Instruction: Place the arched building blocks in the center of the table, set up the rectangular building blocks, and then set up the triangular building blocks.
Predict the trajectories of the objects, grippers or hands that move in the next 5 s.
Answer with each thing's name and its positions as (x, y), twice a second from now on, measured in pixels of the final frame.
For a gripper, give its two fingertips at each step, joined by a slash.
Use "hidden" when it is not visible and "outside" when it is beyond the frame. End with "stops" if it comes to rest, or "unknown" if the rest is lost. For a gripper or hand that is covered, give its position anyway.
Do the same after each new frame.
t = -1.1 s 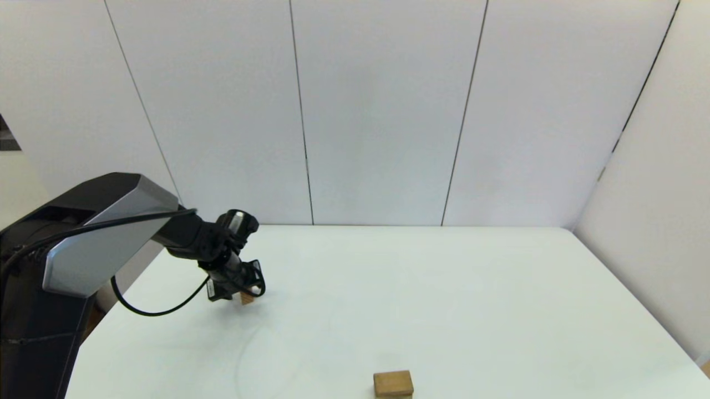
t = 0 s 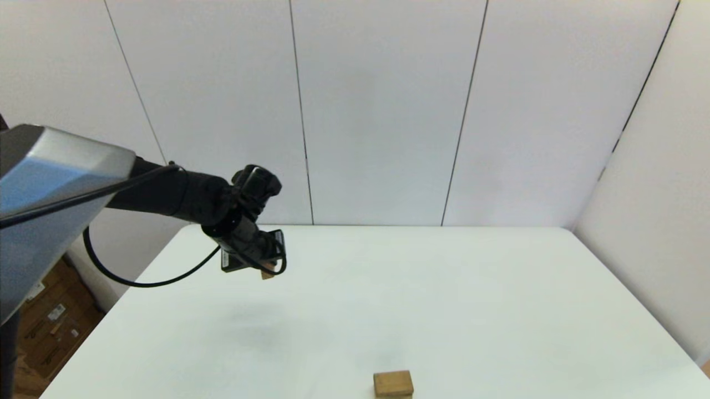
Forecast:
robot's left gripper: (258, 268)/(267, 265) (337, 288)/(348, 294) (368, 320)/(375, 332) (399, 356)/(405, 369) (398, 371)/(403, 384) (400, 371)/(406, 383) (390, 365)/(395, 377) (392, 368)/(397, 380) (395, 366)/(400, 378) (394, 367)/(399, 380) (389, 349)/(406, 389)

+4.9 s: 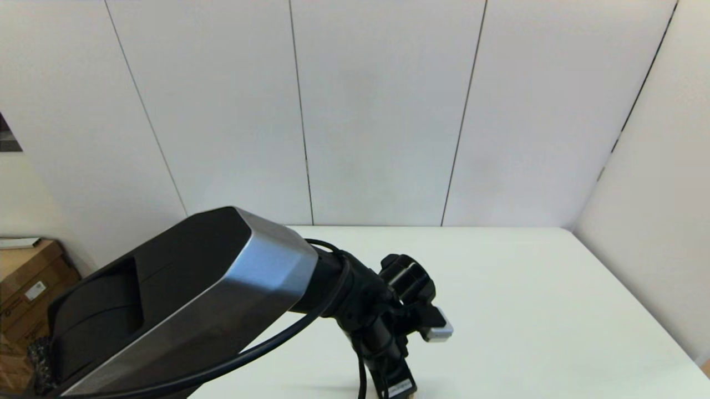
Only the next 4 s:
robot's left gripper: (389, 357)/(403, 391) (385, 311)/(410, 358) (297, 181)/(348, 229) outside outside outside outside outside outside

